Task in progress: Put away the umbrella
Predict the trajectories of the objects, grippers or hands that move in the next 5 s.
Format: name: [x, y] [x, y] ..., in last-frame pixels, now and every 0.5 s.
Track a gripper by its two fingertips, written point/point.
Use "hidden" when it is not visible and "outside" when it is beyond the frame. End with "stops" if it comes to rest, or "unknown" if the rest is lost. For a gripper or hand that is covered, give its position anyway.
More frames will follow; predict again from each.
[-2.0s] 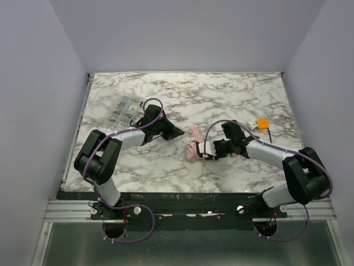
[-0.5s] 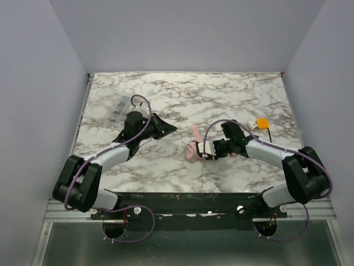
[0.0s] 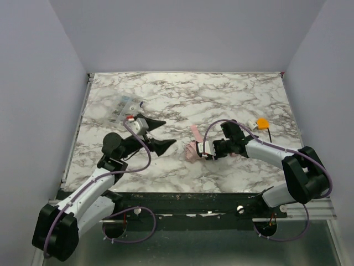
pink folded umbrella: [209, 150] [209, 150] [209, 150] [211, 150] [212, 150] [217, 153] [223, 158] [226, 158] [226, 155] [221, 147] [220, 146]
robot's left gripper: [167, 122]/[176, 139] [189, 155]/[189, 174] [197, 140]/[200, 159] [197, 147]/[199, 164] [199, 150]/[200, 157] [203, 151]/[204, 159] [212, 153]/[211, 160] [215, 154]/[213, 160] [215, 154]/[214, 160] [206, 146]/[208, 152] [207, 146]/[209, 151]
robot's right gripper: [210, 155]/[209, 150] [210, 155]/[209, 150] [210, 155]/[209, 150] [209, 155]/[208, 150] [209, 156]/[207, 151] [215, 161]/[212, 152] [222, 163]/[223, 149] [227, 162]/[230, 147] [228, 161]/[232, 145] [224, 156]/[226, 140] [222, 161]/[219, 142]

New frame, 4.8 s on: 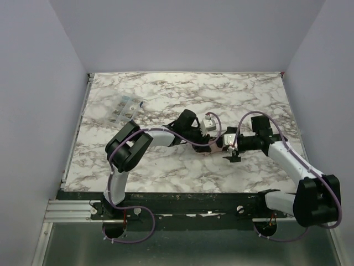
pink folded umbrella: [221, 146] [219, 146] [217, 147] [214, 146] [213, 145] [212, 145] [212, 145] [212, 146] stops
robot's left gripper: [207, 146]/[209, 151] [207, 146]/[209, 151] [207, 147]/[209, 151] [206, 146]/[208, 150] [184, 147]/[192, 156] [186, 152]/[192, 170] [203, 146]/[206, 161] [203, 148]/[205, 160] [199, 146]/[202, 160] [200, 147]/[202, 155] [201, 150]/[202, 156]
robot's right gripper: [223, 156]/[221, 136] [222, 157]/[219, 138] [218, 153]/[215, 138] [216, 148]/[214, 142] [213, 149]/[212, 143] [212, 152]/[210, 146] [211, 152]/[210, 147] [211, 154]/[210, 148] [210, 157]/[208, 152] stops

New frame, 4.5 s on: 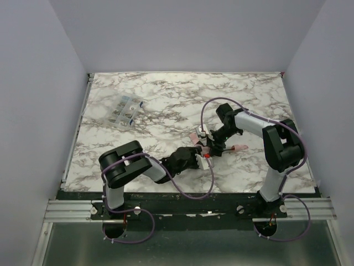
robot's left gripper: [200, 147]/[202, 155] [201, 150]/[202, 156] [203, 149]/[204, 155] [205, 148]/[206, 152] [204, 148]/[205, 151] [204, 147]/[205, 149] [197, 152]/[199, 154] [178, 149]/[184, 159] [189, 156]/[193, 175] [197, 148]/[198, 163] [199, 151]/[200, 155]
robot's right gripper: [209, 158]/[208, 153] [210, 159]/[207, 152] [218, 153]/[217, 138] [221, 161]/[218, 142] [214, 159]/[210, 142] [211, 148]/[210, 141] [206, 154]/[204, 147] [206, 159]/[204, 152] stops

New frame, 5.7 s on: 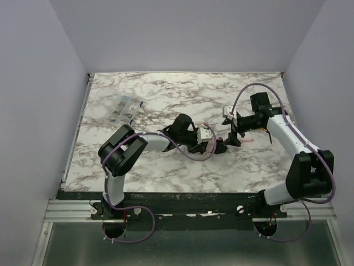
pink folded umbrella: [216, 146] [213, 144] [212, 146] [210, 146] [209, 146] [210, 150] [210, 152] [212, 153] [214, 150] stops
robot's left gripper: [205, 147]/[205, 151] [204, 146]/[205, 149] [204, 148]/[205, 151] [197, 147]/[200, 153] [170, 148]/[179, 162] [194, 147]/[197, 166] [200, 150]/[200, 165] [204, 154]/[204, 158] [204, 150]/[205, 153] stops
robot's right gripper: [222, 143]/[222, 125] [217, 161]/[212, 141] [210, 152]/[208, 140] [208, 152]/[206, 144] [207, 153]/[204, 146] [207, 158]/[204, 152] [208, 162]/[205, 156] [210, 163]/[206, 154] [219, 147]/[218, 128] [215, 160]/[211, 141] [211, 155]/[208, 138]

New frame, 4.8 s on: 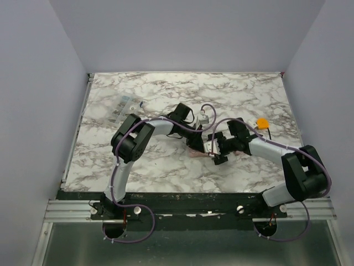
robot's right gripper: [212, 158]/[208, 141] [210, 154]/[208, 142] [212, 154]/[210, 135] [209, 166]/[206, 153] [201, 170]/[196, 156] [202, 161]/[200, 155] [201, 164]/[199, 151] [200, 161]/[199, 151] [199, 154]/[199, 151] stops

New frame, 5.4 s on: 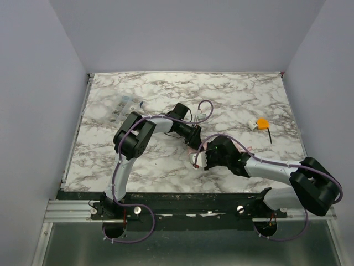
robot's right gripper: [202, 154]/[202, 154] [205, 154]/[205, 154] [208, 156]/[208, 155] [209, 154]/[209, 154] [211, 157]/[211, 157] [212, 158]/[212, 158] [211, 155]/[211, 155] [211, 152]/[211, 152] [208, 158]/[208, 148] [204, 155]/[206, 145] [206, 148]/[206, 148]

